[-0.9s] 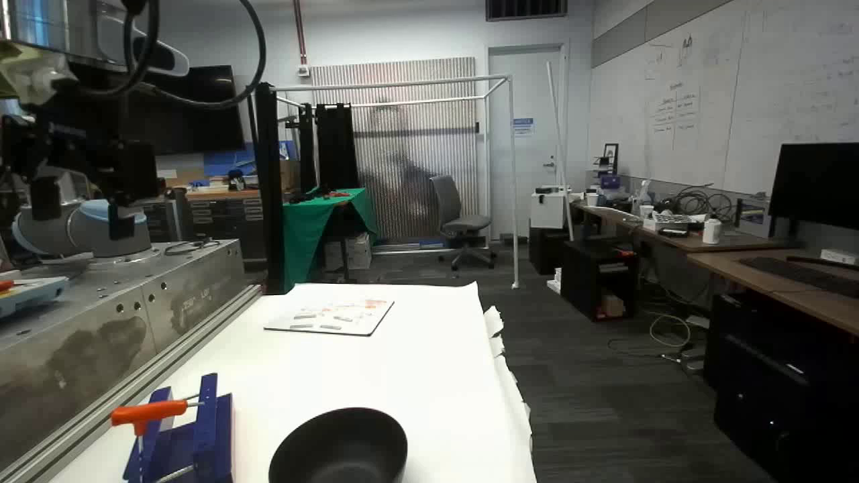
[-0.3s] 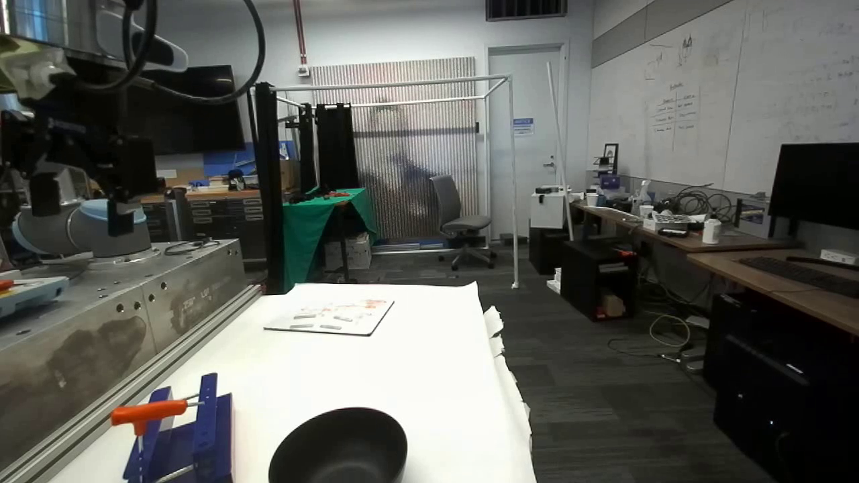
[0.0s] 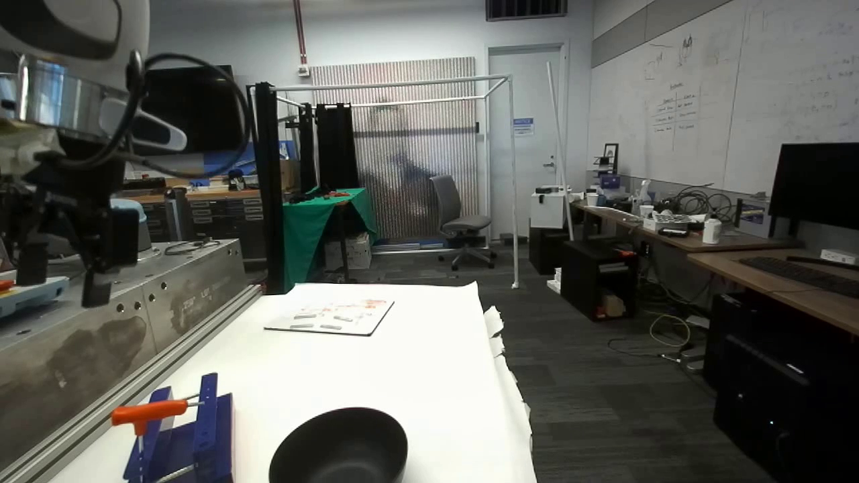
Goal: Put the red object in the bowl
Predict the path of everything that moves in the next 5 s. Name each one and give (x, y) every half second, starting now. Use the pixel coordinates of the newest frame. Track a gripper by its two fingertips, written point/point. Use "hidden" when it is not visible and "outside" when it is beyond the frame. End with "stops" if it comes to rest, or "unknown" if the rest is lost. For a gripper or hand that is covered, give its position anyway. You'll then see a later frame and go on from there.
red T-handle hex key: (148, 424) (148, 424) (148, 424) (148, 421) (148, 417) (144, 400) (137, 373) (130, 346) (193, 364) (249, 370) (279, 363)
gripper: (96, 306)/(36, 287) (136, 391)/(100, 364) (151, 417)/(136, 385) (132, 435)/(128, 406) (135, 435)/(134, 426) (138, 412)/(137, 405) (113, 354)/(111, 348) (111, 338)/(111, 332) (196, 397)/(196, 390) (242, 381)/(240, 375) (273, 373)/(272, 369)

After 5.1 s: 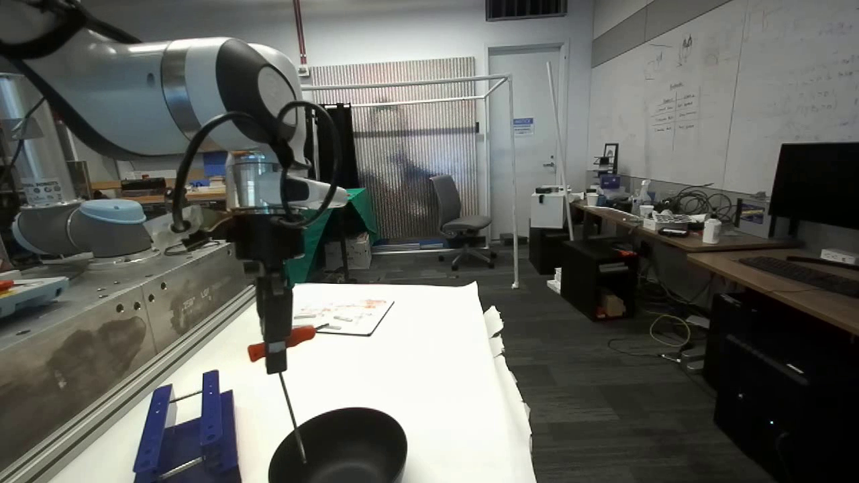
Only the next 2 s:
red T-handle hex key: (283, 364) (305, 380) (315, 412) (343, 417) (352, 420)
gripper: (278, 374)/(276, 370) (301, 392)/(298, 387) (310, 428)/(307, 422) (325, 422)/(313, 405) (323, 387)/(302, 365)

